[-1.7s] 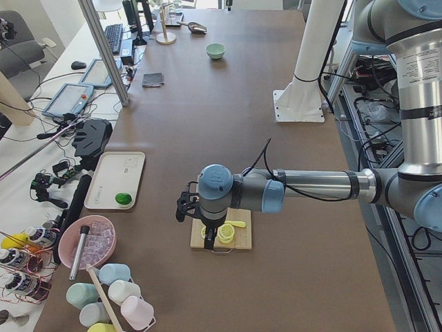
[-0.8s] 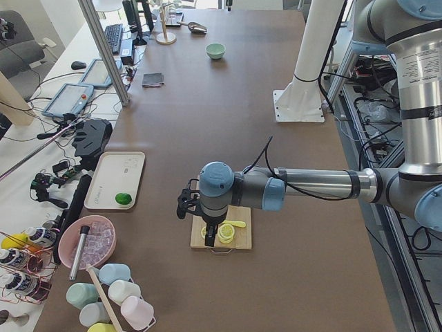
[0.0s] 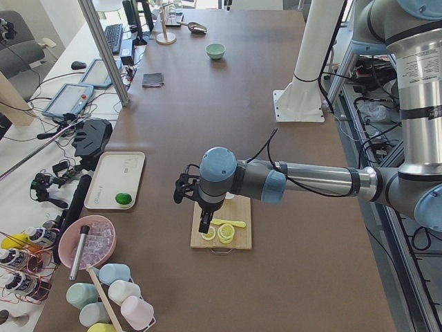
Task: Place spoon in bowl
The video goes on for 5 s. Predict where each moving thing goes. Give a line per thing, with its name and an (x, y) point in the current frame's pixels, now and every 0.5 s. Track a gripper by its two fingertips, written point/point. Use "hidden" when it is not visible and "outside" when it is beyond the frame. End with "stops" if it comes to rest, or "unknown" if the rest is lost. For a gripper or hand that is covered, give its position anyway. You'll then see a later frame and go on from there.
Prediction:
green bowl: (215, 50) (215, 50) (215, 50) (215, 50) (215, 50) (215, 51) (215, 53) (214, 54) (218, 63) (227, 80) (236, 97)
robot's left gripper: (203, 228)/(210, 204) (202, 224)/(209, 200) (202, 217)/(210, 194) (199, 199)/(208, 179) (196, 194)/(204, 174) (195, 195)/(203, 176) (194, 194)/(202, 175) (198, 193)/(205, 174) (204, 191)/(211, 174) (209, 195)/(216, 179) (212, 195)/(219, 180)
robot's right gripper: (228, 12)/(226, 7) (228, 11)/(225, 7) (228, 12)/(226, 8) (226, 20)/(223, 17) (221, 36)/(219, 31) (217, 47)/(215, 43) (215, 49)/(214, 47) (213, 48)/(213, 48) (218, 63)/(218, 63) (230, 86)/(230, 86) (238, 95)/(238, 95)

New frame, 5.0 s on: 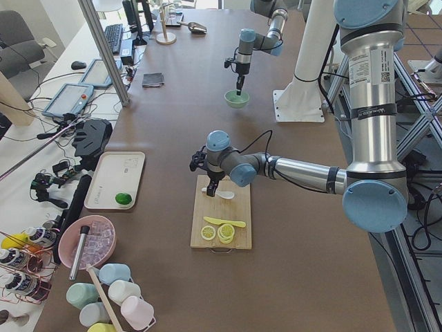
white spoon: (220, 194) (220, 194) (220, 195) (219, 181) (218, 153) (220, 132) (226, 117) (232, 103) hidden hidden hidden
robot's left gripper: (212, 196)/(219, 181) (213, 199)/(219, 185) (212, 200)/(218, 189) (214, 193)/(216, 190) (213, 163)/(213, 162) (219, 123)/(220, 122) (233, 98)/(233, 97) (232, 98)/(232, 96) (214, 116)/(219, 104) (193, 156)/(203, 142) (184, 218)/(197, 199)
robot's right gripper: (238, 95)/(238, 95) (238, 96)/(239, 94) (238, 93)/(240, 89) (237, 93)/(239, 88) (232, 85)/(235, 80) (225, 73)/(227, 68) (220, 62)/(221, 56) (220, 56)/(221, 50) (221, 46)/(221, 40) (223, 30)/(222, 24) (223, 17)/(221, 12)

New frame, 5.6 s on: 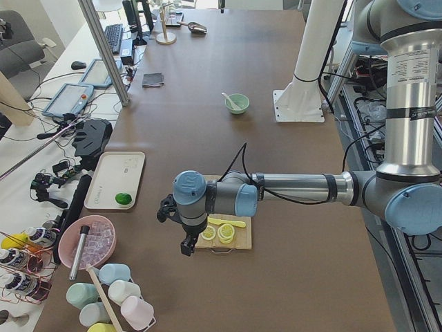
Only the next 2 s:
robot's left gripper: (191, 251)/(203, 227) (194, 251)/(204, 228) (196, 253)/(206, 229) (196, 253)/(205, 229) (200, 257)/(208, 232)

